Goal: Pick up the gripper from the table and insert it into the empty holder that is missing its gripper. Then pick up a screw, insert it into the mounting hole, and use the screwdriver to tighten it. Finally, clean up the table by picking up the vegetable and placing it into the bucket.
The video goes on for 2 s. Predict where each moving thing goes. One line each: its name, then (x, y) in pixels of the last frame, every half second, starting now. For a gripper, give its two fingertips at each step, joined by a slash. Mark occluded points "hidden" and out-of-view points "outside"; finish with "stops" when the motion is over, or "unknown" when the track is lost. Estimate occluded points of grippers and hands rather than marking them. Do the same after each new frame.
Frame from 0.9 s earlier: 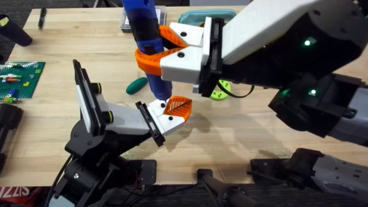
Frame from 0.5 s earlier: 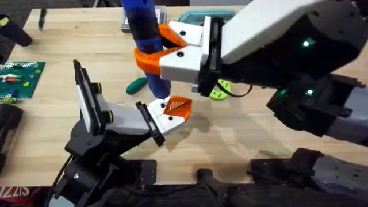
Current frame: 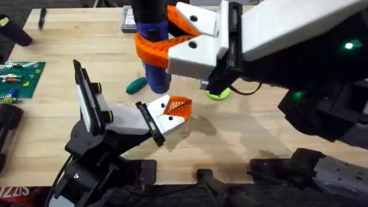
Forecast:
blue electric screwdriver: (152, 30) (145, 48) (144, 48) (144, 51) (144, 52)
right gripper: (136, 39)/(145, 14) (132, 57)/(139, 33) (132, 57)/(139, 33) (131, 60)/(138, 37) (131, 60)/(137, 37)

